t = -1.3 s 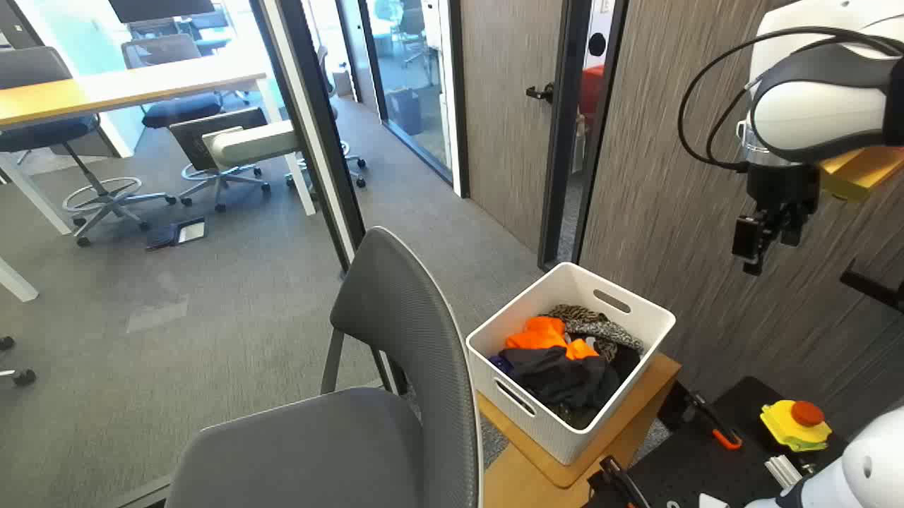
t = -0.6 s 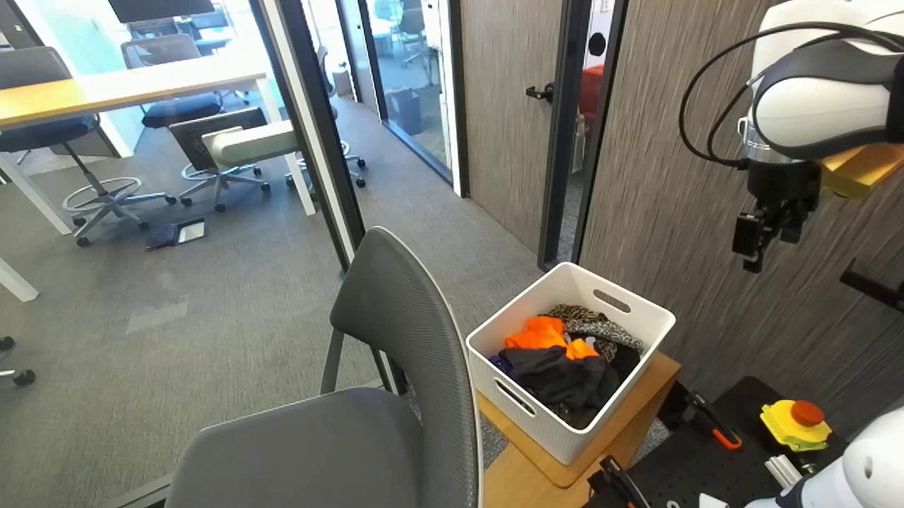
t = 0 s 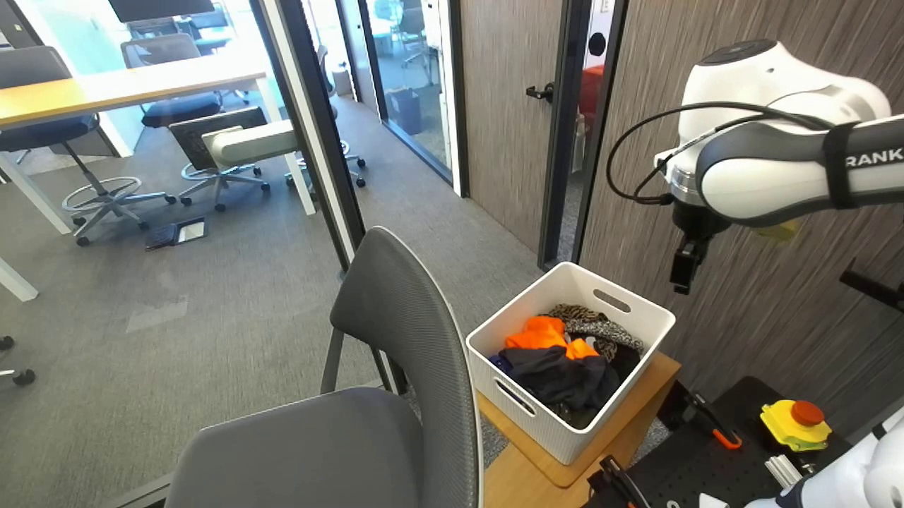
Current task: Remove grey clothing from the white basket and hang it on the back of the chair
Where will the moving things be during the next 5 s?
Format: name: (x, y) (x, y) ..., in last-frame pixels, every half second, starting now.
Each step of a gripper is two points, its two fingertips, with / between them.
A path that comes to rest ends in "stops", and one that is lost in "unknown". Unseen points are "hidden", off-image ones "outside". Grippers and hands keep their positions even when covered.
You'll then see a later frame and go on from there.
dark grey clothing: (558, 375) (558, 375) (558, 375) (558, 375) (558, 375) (558, 375) (558, 375) (558, 374) (560, 366) (563, 349) (552, 337)
bright orange cloth: (547, 339) (547, 339) (547, 339) (547, 339) (547, 339) (547, 339) (547, 339) (547, 339) (552, 342) (569, 351) (570, 354)
gripper: (701, 253)/(686, 287) (630, 278)/(624, 312) (598, 315)/(603, 348) (579, 339)/(588, 370) (570, 353)/(579, 382) (573, 360)/(582, 388) (577, 370)/(581, 385) (580, 379)/(581, 382) (583, 371)/(583, 374) (580, 330)/(580, 334) (579, 298)/(579, 302)

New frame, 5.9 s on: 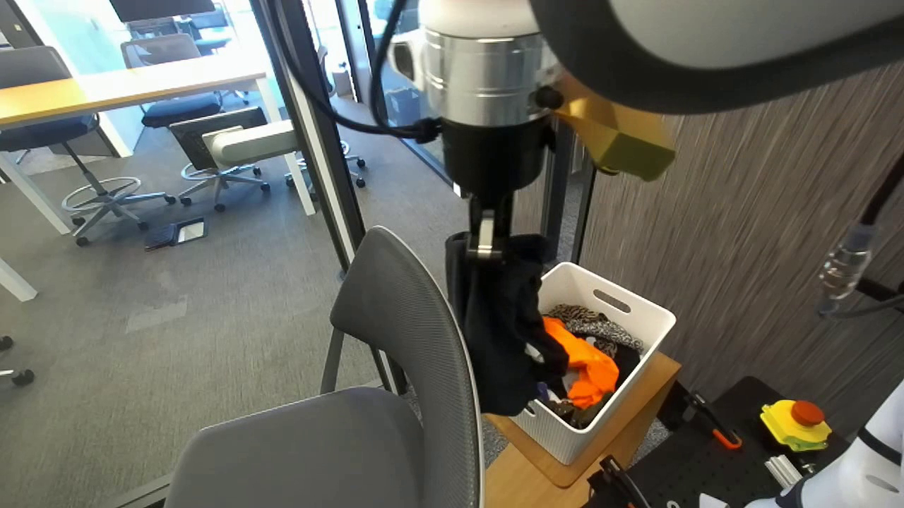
dark grey clothing: (501, 326) (468, 357) (479, 399) (457, 400) (447, 369) (440, 341) (437, 329) (434, 317) (432, 316) stops
gripper: (494, 264)/(493, 272) (397, 343)/(397, 353) (377, 394)/(378, 402) (373, 387)/(374, 395) (361, 364)/(361, 371) (357, 341)/(358, 346) (360, 306)/(364, 339) (365, 263)/(368, 310) (413, 175)/(405, 215) (548, 102)/(530, 130) (659, 141)/(640, 165)

